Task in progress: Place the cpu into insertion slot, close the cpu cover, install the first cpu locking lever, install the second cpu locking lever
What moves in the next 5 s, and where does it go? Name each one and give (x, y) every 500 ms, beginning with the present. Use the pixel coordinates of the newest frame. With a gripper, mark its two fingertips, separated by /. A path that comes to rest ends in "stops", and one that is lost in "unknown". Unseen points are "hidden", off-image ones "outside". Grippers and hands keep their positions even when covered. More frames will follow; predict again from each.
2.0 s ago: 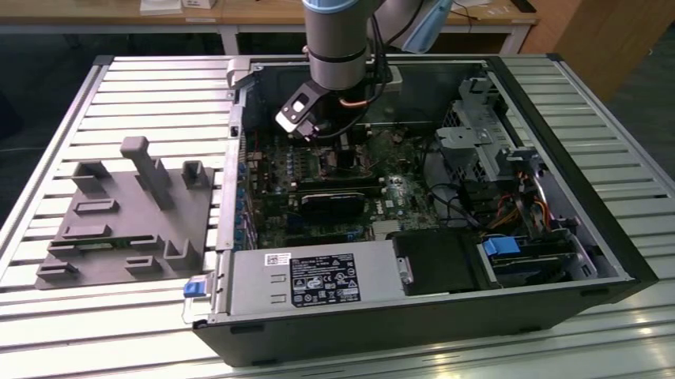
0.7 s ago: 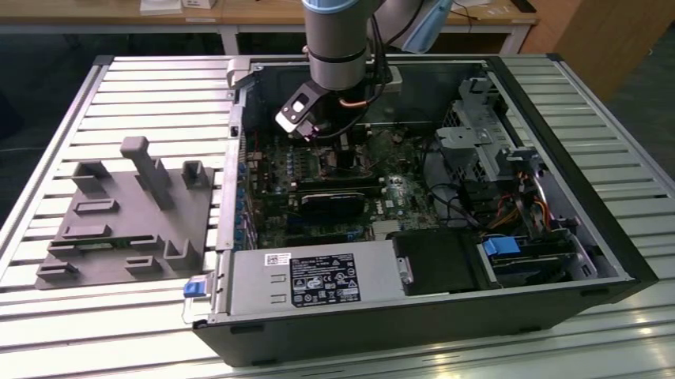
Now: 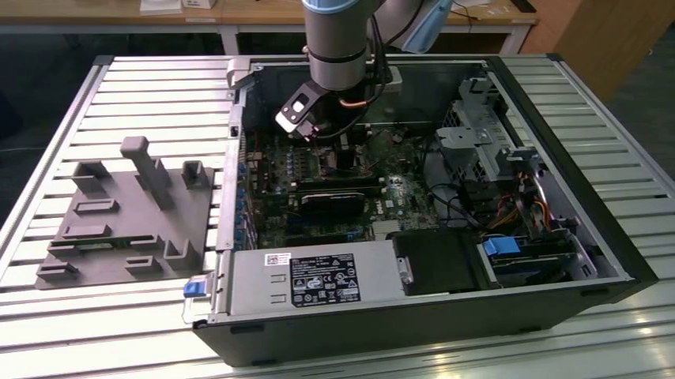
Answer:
gripper: (344, 173)/(341, 152) (344, 172)/(341, 151) (345, 169)/(342, 148) (345, 167)/(342, 146) (345, 167)/(342, 146) (345, 166)/(342, 149) (344, 161)/(343, 154) (344, 158)/(343, 157) stops

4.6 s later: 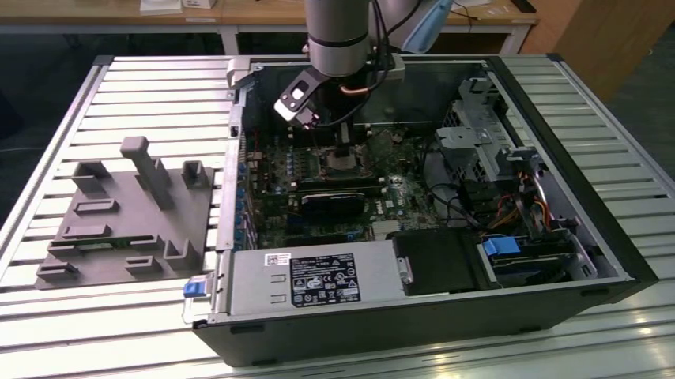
gripper: (344, 156)/(344, 156) (344, 152)/(344, 151) (345, 146)/(345, 146) (345, 141)/(345, 141) (346, 136)/(346, 136) (346, 133)/(346, 133) (347, 133)/(347, 133) stops

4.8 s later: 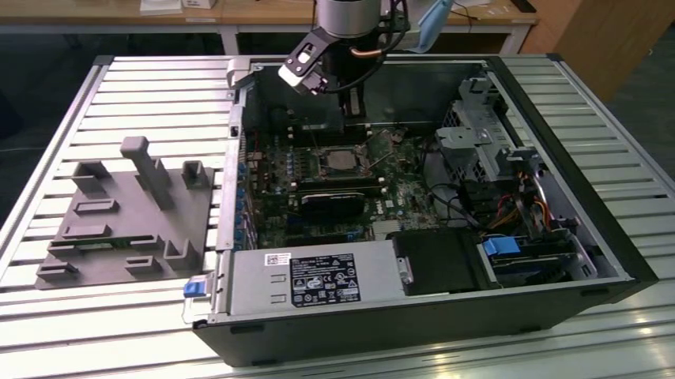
gripper: (352, 133)/(352, 133) (354, 133)/(354, 133) (359, 133)/(359, 133) (364, 133)/(364, 132) (370, 132)/(370, 132) (375, 132)/(375, 132) (381, 132)/(381, 132) (390, 132)/(390, 132) (396, 132)/(396, 132) (401, 132)/(401, 131) (404, 132)/(404, 132)

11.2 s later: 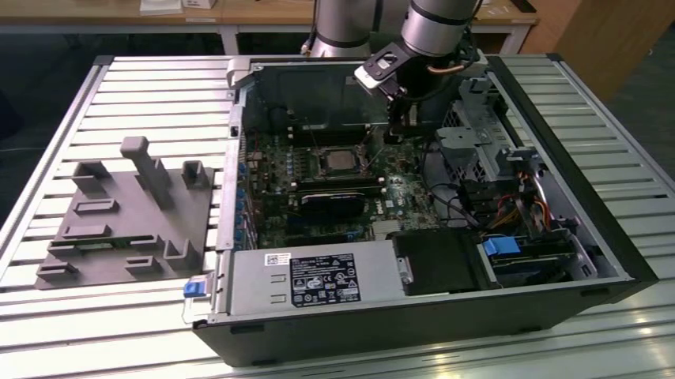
metal cpu socket cover: (372, 148) (372, 148) (370, 148) (365, 147) (361, 147) (359, 148) (356, 149) (353, 149) (351, 150) stops
gripper: (391, 143)/(391, 143) (391, 143)/(391, 143) (387, 143)/(387, 143) (381, 143)/(381, 143) (375, 144)/(375, 144) (370, 144)/(370, 144) (368, 144)/(368, 144) (366, 144)/(366, 144) (361, 145)/(361, 145) (357, 146)/(357, 146) (354, 147)/(354, 147)

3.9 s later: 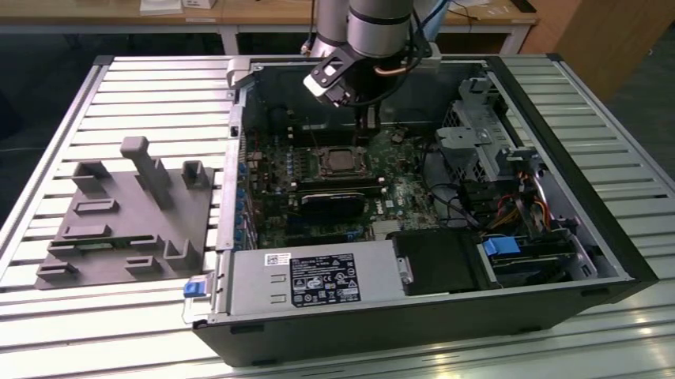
metal cpu socket cover: (351, 149) (349, 151) (347, 153) (346, 154) (344, 156) stops
gripper: (362, 145)/(362, 145) (358, 146)/(358, 146) (355, 147)/(355, 147) (351, 148)/(351, 148) (348, 150)/(348, 150) stops

